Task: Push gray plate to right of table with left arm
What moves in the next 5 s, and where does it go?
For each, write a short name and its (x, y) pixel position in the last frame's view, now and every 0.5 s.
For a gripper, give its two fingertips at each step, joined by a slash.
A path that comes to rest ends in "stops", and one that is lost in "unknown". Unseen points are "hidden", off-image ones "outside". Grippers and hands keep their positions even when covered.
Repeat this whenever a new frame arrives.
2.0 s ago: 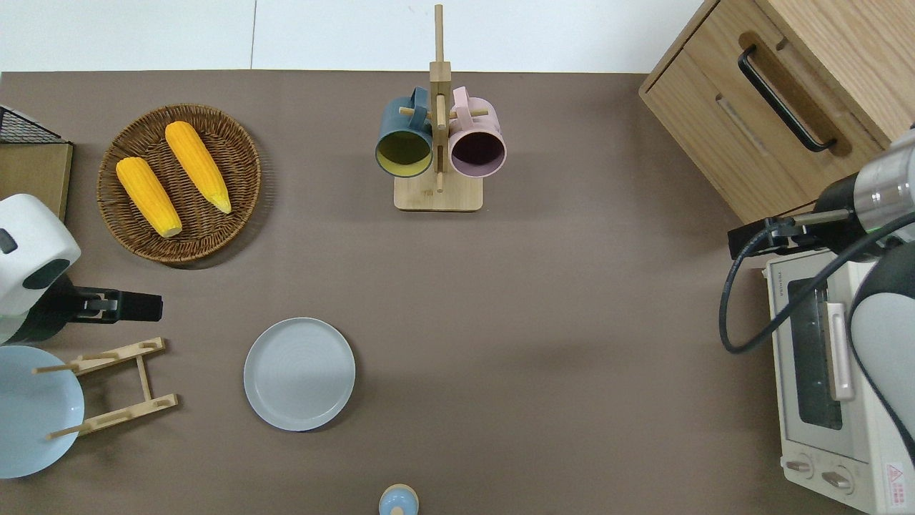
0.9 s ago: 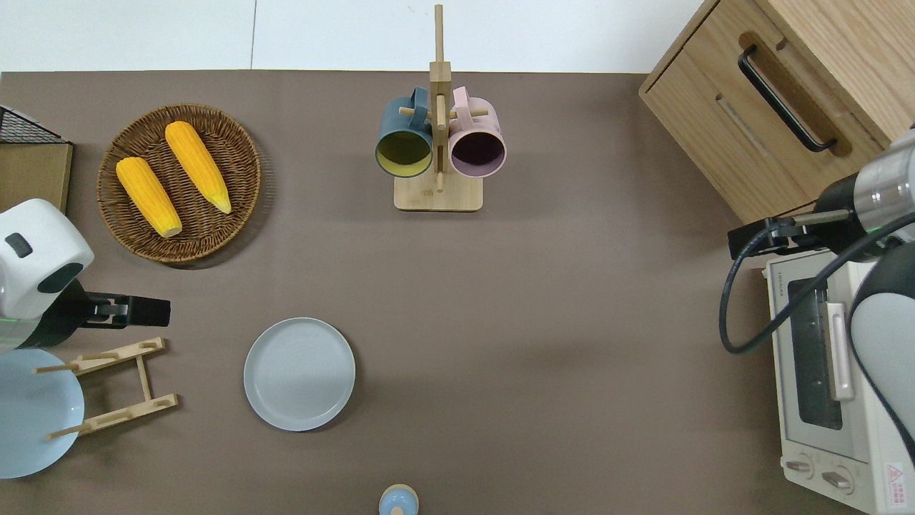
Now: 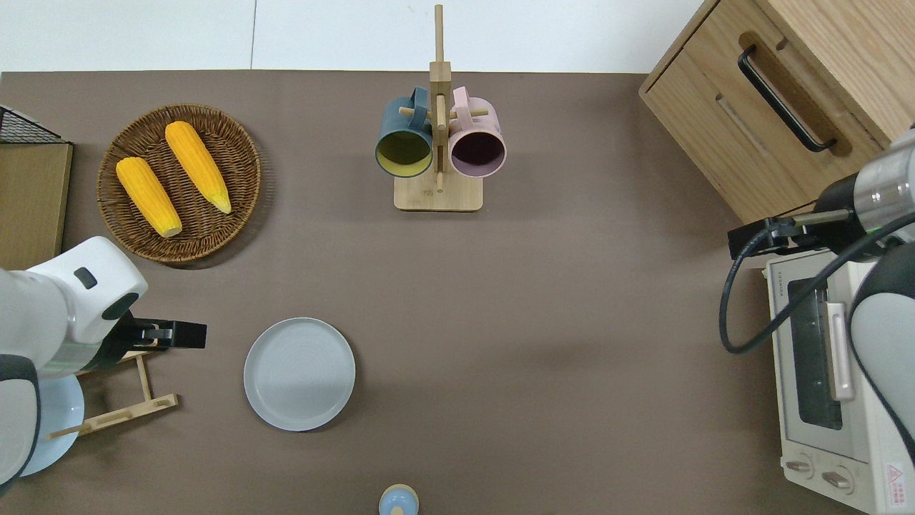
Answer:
gray plate: (299, 373) (299, 373) (299, 373) (299, 373) (299, 373) (299, 373) (299, 373) (303, 373) (316, 372) (354, 371) (409, 369)
left gripper: (206, 329)/(204, 343) (233, 346)/(233, 359) (247, 354)/(247, 367) (261, 361)/(261, 373) (271, 366)/(271, 378) (278, 369)/(278, 380) (285, 372)/(285, 382) (279, 373)/(279, 384) (286, 372)/(286, 385) (328, 372)/(328, 384) (386, 372)/(386, 384)

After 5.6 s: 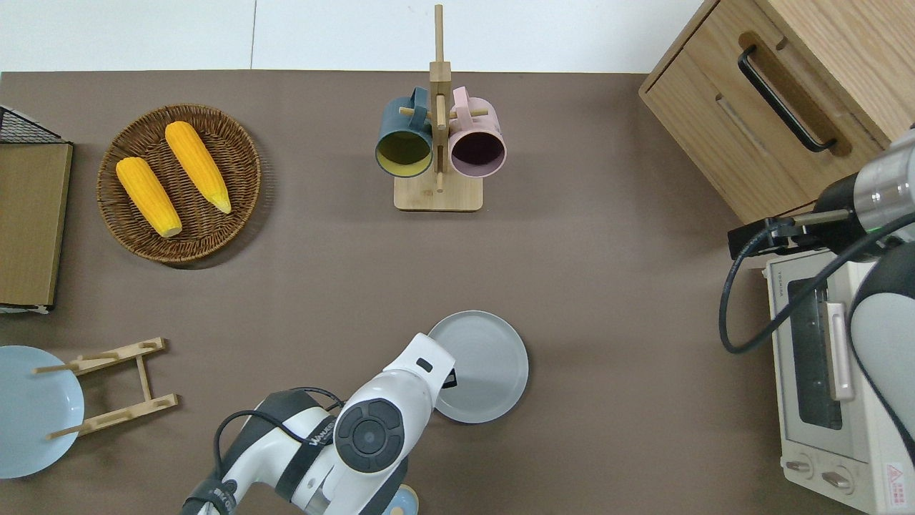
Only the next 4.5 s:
gray plate: (475, 366) (522, 367) (561, 368) (588, 370) (608, 372) stops
left gripper: (456, 372)/(456, 383) (501, 375)/(501, 386) (538, 377)/(538, 389) (563, 380)/(563, 391) (581, 380)/(581, 392) (576, 373)/(576, 385) (560, 358)/(560, 372) (514, 330)/(515, 346) (415, 311)/(415, 328) (301, 305)/(300, 322)

